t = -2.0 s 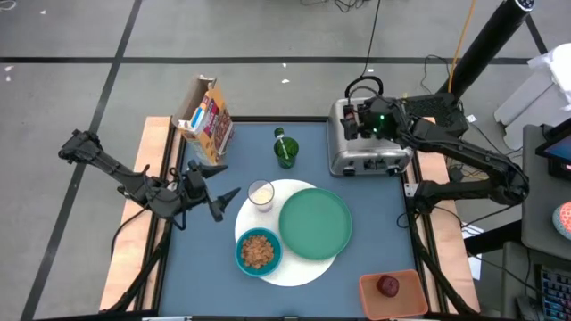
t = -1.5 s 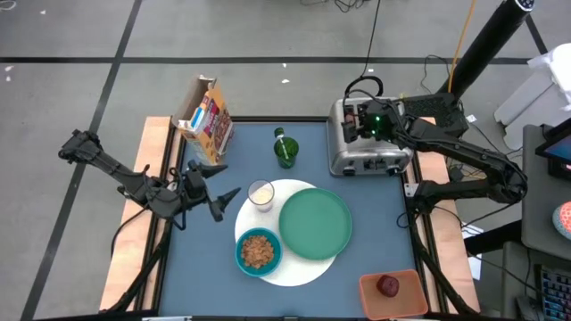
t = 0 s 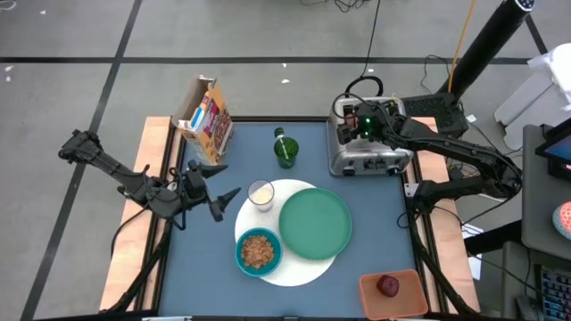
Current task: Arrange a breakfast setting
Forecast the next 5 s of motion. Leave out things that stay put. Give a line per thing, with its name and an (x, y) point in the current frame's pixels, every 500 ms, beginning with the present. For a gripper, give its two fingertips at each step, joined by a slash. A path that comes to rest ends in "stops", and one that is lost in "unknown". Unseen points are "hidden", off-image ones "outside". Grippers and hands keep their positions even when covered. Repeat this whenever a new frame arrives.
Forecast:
brown bagel: (349, 122) (349, 122) (349, 122) (349, 122) (349, 122) (349, 122) (349, 123) (350, 123) (339, 149) (328, 175) (319, 199)
robot's right gripper: (339, 124)/(357, 117) (341, 123)/(355, 118) (344, 122)/(352, 119) (345, 121)/(350, 119) (345, 119)/(349, 117) (350, 114)/(354, 113) (359, 109)/(363, 107) (356, 113)/(360, 111) (340, 133)/(342, 131) (327, 163)/(329, 160) (317, 190)/(318, 186)

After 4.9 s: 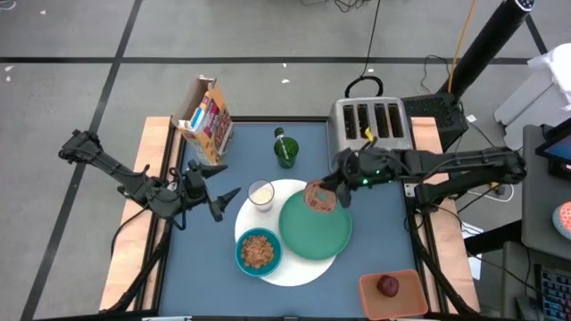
brown bagel: (319, 196) (315, 210) (313, 221) stops
robot's right gripper: (319, 186)/(320, 182) (312, 201)/(314, 197) (309, 213)/(311, 209) (309, 218)/(311, 214) (312, 218)/(314, 214) (310, 211)/(312, 207) (308, 212)/(311, 206) (307, 215)/(313, 203) (307, 216)/(313, 203) stops

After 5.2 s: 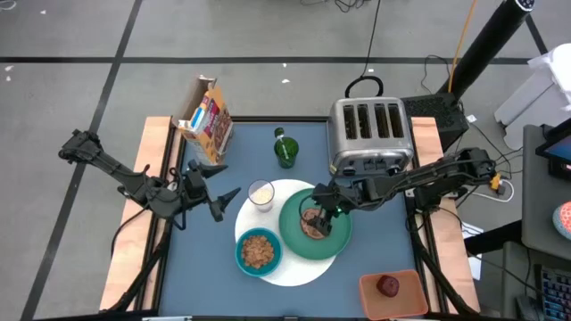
robot's right gripper: (307, 224)/(314, 205) (331, 247)/(336, 231) (363, 282)/(376, 274) (381, 295)/(403, 289) (382, 292)/(404, 285) (380, 291)/(402, 283) (376, 295)/(396, 288) (375, 295)/(395, 289) stops

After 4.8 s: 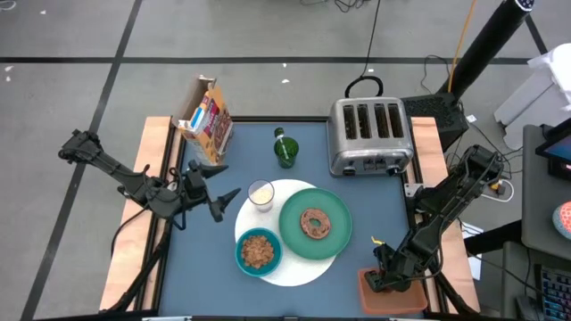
dark red plum: (385, 282) (385, 284) (364, 255) (343, 221) (324, 185) (306, 169) (291, 168) (288, 173) (286, 177) (290, 180) (292, 181)
robot's right gripper: (378, 293)/(392, 289) (381, 295)/(394, 293) (359, 266)/(368, 268) (332, 229)/(334, 228) (316, 191)/(315, 181) (299, 172)/(305, 162) (286, 179)/(292, 168) (282, 184)/(288, 174) (280, 186)/(286, 176) (286, 186)/(293, 177) (287, 189)/(293, 179)

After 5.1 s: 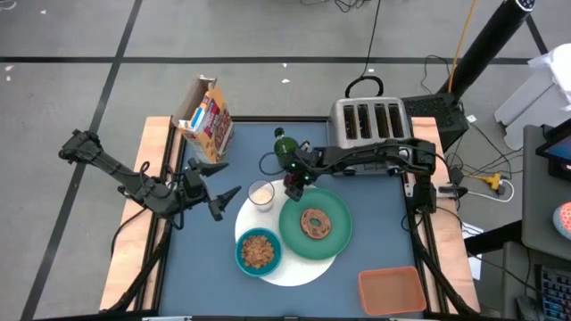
robot's right gripper: (288, 190)/(294, 180) (288, 190)/(294, 179) (287, 190)/(295, 179) (287, 190)/(294, 179) (286, 192)/(295, 178) (287, 190)/(296, 176) (289, 179)/(299, 165) (285, 160)/(293, 144) (279, 145)/(289, 131) (281, 139)/(292, 127) (279, 136)/(289, 123)

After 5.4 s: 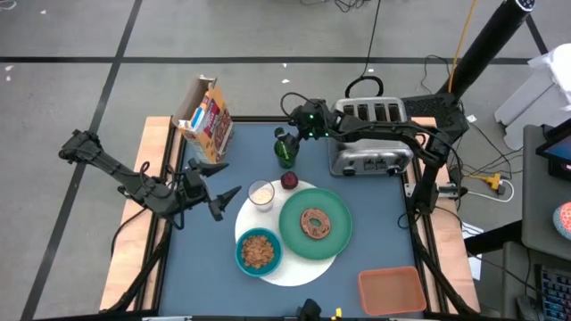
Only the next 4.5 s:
robot's right gripper: (278, 136)/(288, 123) (278, 141)/(287, 129) (276, 142)/(286, 128) (274, 143)/(282, 130) (275, 141)/(281, 132) stops

